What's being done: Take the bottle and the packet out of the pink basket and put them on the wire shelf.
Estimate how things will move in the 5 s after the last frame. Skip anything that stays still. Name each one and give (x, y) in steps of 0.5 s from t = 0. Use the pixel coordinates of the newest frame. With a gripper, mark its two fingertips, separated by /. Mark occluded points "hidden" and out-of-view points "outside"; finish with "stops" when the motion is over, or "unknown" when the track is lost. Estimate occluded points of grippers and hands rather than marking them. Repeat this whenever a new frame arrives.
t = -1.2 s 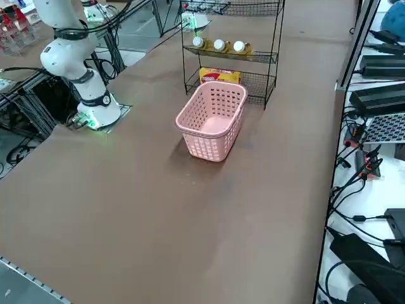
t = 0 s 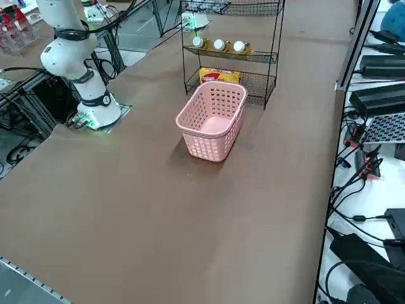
gripper: outside outside (251, 1)/(241, 1) (254, 3)/(243, 4) (253, 6)/(243, 6) (255, 7)/(244, 8) (256, 8)/(243, 8) (260, 4)/(239, 5) outside outside outside

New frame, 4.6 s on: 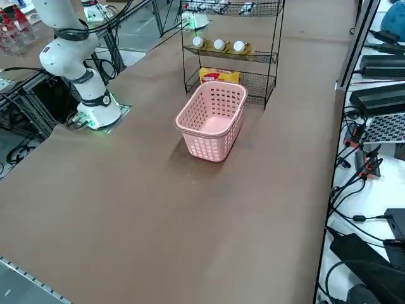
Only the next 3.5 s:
gripper: outside outside (223, 10)/outside (207, 20)/(210, 8) (199, 25)/(210, 12) (190, 21)/(205, 8) (186, 27)/(201, 13) (184, 29)/(200, 16)

